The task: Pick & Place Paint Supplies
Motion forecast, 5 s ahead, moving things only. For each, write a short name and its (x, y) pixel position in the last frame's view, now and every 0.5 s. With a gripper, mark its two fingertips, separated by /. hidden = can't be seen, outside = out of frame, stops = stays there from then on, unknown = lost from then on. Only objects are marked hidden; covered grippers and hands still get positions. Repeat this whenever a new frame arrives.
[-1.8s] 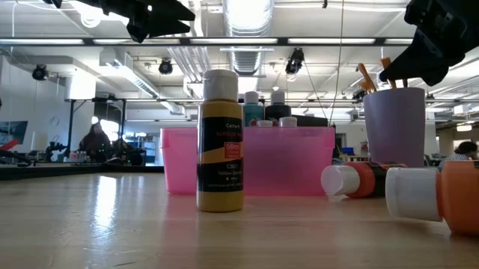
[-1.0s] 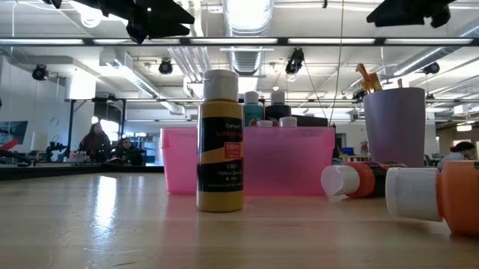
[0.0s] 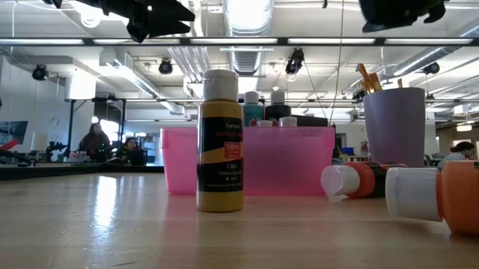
robot's left gripper: (189, 30)/(194, 19) (190, 32)/(195, 22) (180, 31)/(183, 20) (170, 39)/(170, 26) (173, 49)/(163, 29) (193, 44)/(175, 9) (201, 53)/(182, 19) (215, 65)/(197, 33) (225, 83)/(204, 48) (238, 101)/(217, 67) (236, 106)/(216, 75)
robot's right gripper: (364, 30)/(366, 30) (304, 22)/(305, 22) (294, 17)/(294, 17) (298, 28)/(298, 28) (297, 27)/(298, 27) (301, 41)/(301, 41) (301, 42)/(301, 42) (301, 42)/(301, 42) (301, 44)/(302, 44) stops

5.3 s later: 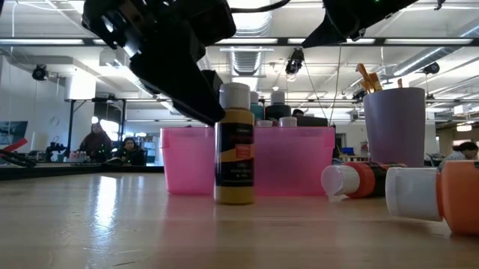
yellow ochre paint bottle: (234, 144) (233, 144) (233, 143) (233, 143) (235, 108) (237, 65) (240, 21) (231, 49) (221, 96) (210, 142) (209, 148)
robot's left gripper: (231, 127)/(221, 113) (232, 124)/(222, 107) (242, 115)/(231, 91) (252, 103)/(242, 77) (254, 114)/(244, 90) (254, 107)/(249, 95) outside (241, 33)/(245, 26) (235, 83)/(241, 80) (210, 115)/(217, 114) (209, 124)/(217, 123)

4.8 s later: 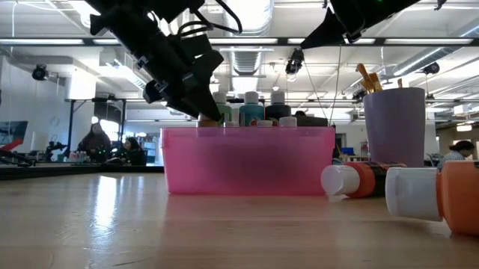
yellow ochre paint bottle: (209, 144) (210, 155) stops
robot's left gripper: (209, 118)/(217, 117) (210, 132)/(218, 131) (210, 131)/(222, 130) (193, 87)/(200, 75) (114, 24)/outside outside outside outside outside outside outside
robot's right gripper: (301, 47)/(301, 47) (301, 47)/(301, 47) (301, 47)/(301, 47) (301, 49)/(301, 49) (302, 51)/(302, 51) (308, 62)/(308, 62) (315, 81)/(315, 81) (314, 81)/(314, 81) (316, 84)/(316, 84) stops

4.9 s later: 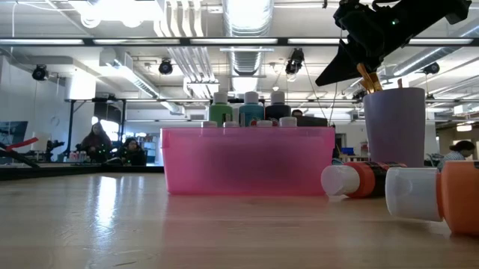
pale peach paint bottle: hidden hidden (64, 123) (189, 54) (241, 55) hidden hidden hidden hidden hidden hidden
pink plastic bin: (248, 161) (248, 161) (248, 161) (248, 161) (248, 161) (248, 161) (248, 161) (248, 161) (246, 161) (246, 161) (236, 161)
robot's left gripper: outside outside (93, 146)/(81, 144) (209, 80)/(205, 70) (255, 73)/(255, 63) (256, 87)/(260, 81) (251, 122)/(257, 118) (245, 134)/(252, 133) (248, 144)/(256, 145) (242, 159)/(251, 160) (249, 151)/(257, 152)
robot's right gripper: (316, 84)/(316, 84) (314, 81)/(314, 81) (285, 63)/(285, 63) (282, 5)/(282, 5) outside/(286, 6) (317, 46)/(319, 49) (335, 54)/(341, 58) stops

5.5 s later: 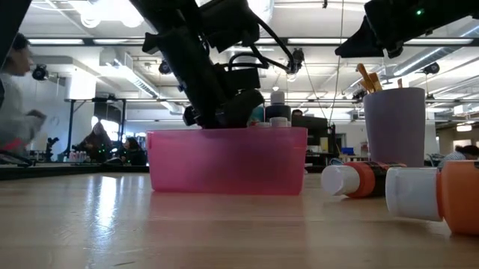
pale peach paint bottle: hidden hidden hidden hidden (260, 153) (260, 153) (260, 152) (260, 152) (251, 152) stops
pink plastic bin: (228, 161) (228, 161) (228, 161) (228, 161) (227, 161) (227, 160) (227, 160) (225, 160) (214, 160) stops
robot's left gripper: (239, 153)/(247, 155) (253, 164)/(262, 164) (262, 163)/(272, 162) (262, 164)/(274, 163) (229, 145)/(243, 142) (204, 150)/(222, 148) (187, 156)/(205, 158) (194, 161)/(213, 161) (192, 174)/(212, 177) (203, 156)/(222, 156) (204, 139)/(202, 143)
robot's right gripper: (335, 54)/(340, 57) (336, 54)/(339, 56) (335, 56)/(339, 58) (335, 58)/(340, 61) (336, 59)/(340, 61) (337, 62)/(341, 63) stops

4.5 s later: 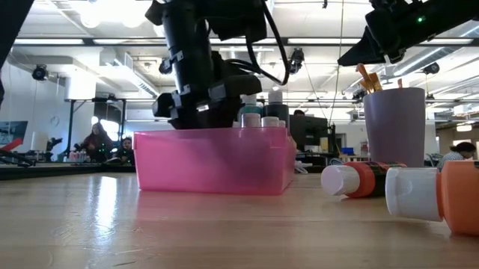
robot's left gripper: (203, 156)/(222, 156) (204, 139)/(202, 143) (225, 132)/(205, 140) (225, 144)/(204, 155) (231, 152)/(208, 164) (227, 160)/(204, 171) (221, 166)/(203, 174) (220, 167)/(204, 174) (226, 162)/(213, 168) (226, 158)/(214, 164) (234, 146)/(222, 151)

